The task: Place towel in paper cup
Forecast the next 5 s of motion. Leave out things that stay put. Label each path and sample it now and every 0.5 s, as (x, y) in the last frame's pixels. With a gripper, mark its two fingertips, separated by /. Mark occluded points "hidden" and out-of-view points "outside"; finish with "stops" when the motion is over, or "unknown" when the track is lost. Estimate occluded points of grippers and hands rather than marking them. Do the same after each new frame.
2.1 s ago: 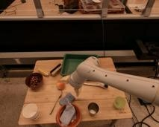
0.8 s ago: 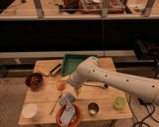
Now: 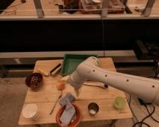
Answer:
robot's right gripper: (75, 93)/(60, 81) (77, 100)/(60, 90) (80, 118)/(61, 109) (77, 117)/(62, 109) (73, 113)/(64, 108) (74, 112)/(63, 106) (75, 113)/(63, 106) (75, 114)/(63, 107) (75, 115)/(63, 108) (72, 114)/(64, 110) (69, 112)/(68, 112)

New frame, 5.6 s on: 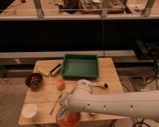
gray-blue towel: (64, 110) (49, 110) (34, 111) (27, 112) (26, 112) (22, 111) (25, 111) (25, 112) (25, 113) (25, 115) (26, 115)
robot's right gripper: (67, 107)/(66, 106) (53, 105)/(52, 105) (36, 105)/(35, 105) (31, 106)/(30, 106) (29, 106)/(27, 106) (25, 106)/(24, 106) (29, 106)/(28, 106) (29, 107)/(28, 107) (28, 109)/(27, 109) (32, 110)/(23, 110) (39, 110)/(17, 111)

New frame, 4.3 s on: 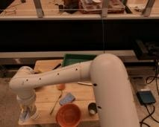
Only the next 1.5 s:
gray-blue towel: (25, 115) (26, 115) (27, 115) (29, 114)
robot's right gripper: (29, 110)/(25, 110) (36, 110)/(20, 111) (39, 109)/(17, 110) (41, 108)/(19, 107)

